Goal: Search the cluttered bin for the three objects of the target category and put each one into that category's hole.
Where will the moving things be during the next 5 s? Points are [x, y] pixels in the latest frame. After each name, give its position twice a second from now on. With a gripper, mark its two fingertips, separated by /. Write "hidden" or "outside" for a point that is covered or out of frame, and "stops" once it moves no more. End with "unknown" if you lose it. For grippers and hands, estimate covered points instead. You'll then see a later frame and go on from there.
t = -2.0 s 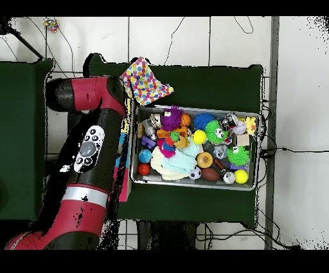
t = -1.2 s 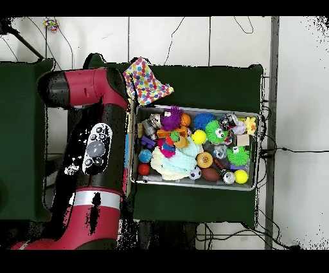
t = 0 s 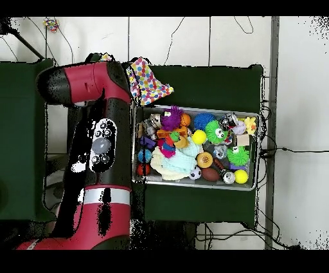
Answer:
gripper: [104, 83]/[114, 86] [107, 87]/[117, 89] [106, 85]/[115, 87] [107, 89]/[116, 90] [105, 88]/[114, 89] [103, 84]/[112, 85] [100, 82]/[110, 84] [96, 83]/[105, 84] [90, 83]/[100, 83] stops

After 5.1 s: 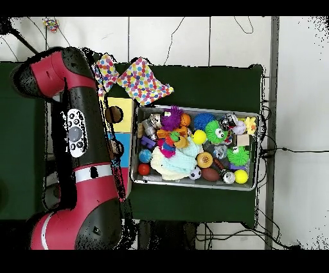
gripper: [90, 82]/[99, 83] [90, 82]/[99, 83] [90, 82]/[99, 83] [93, 87]/[102, 89] [95, 87]/[104, 89] [99, 87]/[109, 90] [102, 88]/[112, 91] [103, 85]/[112, 89] [106, 83]/[116, 87] [110, 81]/[119, 85] [109, 79]/[119, 83]

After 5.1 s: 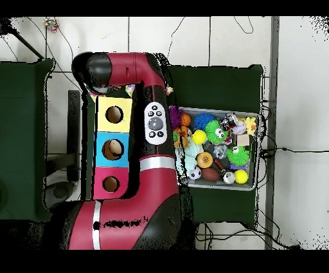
gripper: [110, 79]/[120, 82] [121, 79]/[131, 82] [131, 83]/[141, 85] [132, 93]/[142, 94] [134, 93]/[144, 94] [134, 96]/[144, 97] [134, 97]/[144, 98] [134, 93]/[145, 94] [134, 90]/[144, 91] [135, 93]/[144, 94] [134, 91]/[143, 92]

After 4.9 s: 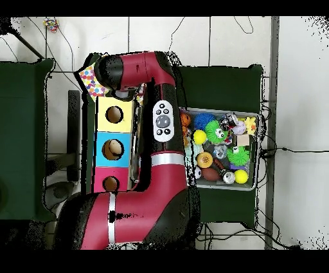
gripper: [134, 91]/[144, 92] [134, 89]/[143, 90] [135, 95]/[144, 96] [135, 93]/[144, 94] [135, 93]/[144, 93] [140, 92]/[140, 92] [141, 92]/[141, 92] [138, 90]/[138, 90] [135, 82]/[135, 82] [132, 81]/[138, 82] [130, 80]/[140, 81]

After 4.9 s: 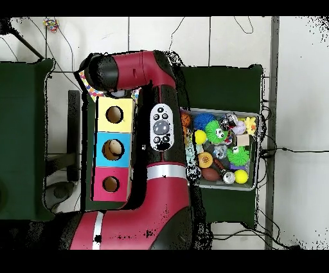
gripper: [130, 80]/[140, 81] [130, 82]/[140, 83] [130, 87]/[140, 88] [129, 93]/[138, 93] [128, 95]/[138, 96] [125, 86]/[135, 87] [116, 73]/[127, 74] [110, 62]/[122, 64] [120, 74]/[131, 76] [130, 89]/[141, 91] [132, 94]/[143, 96]

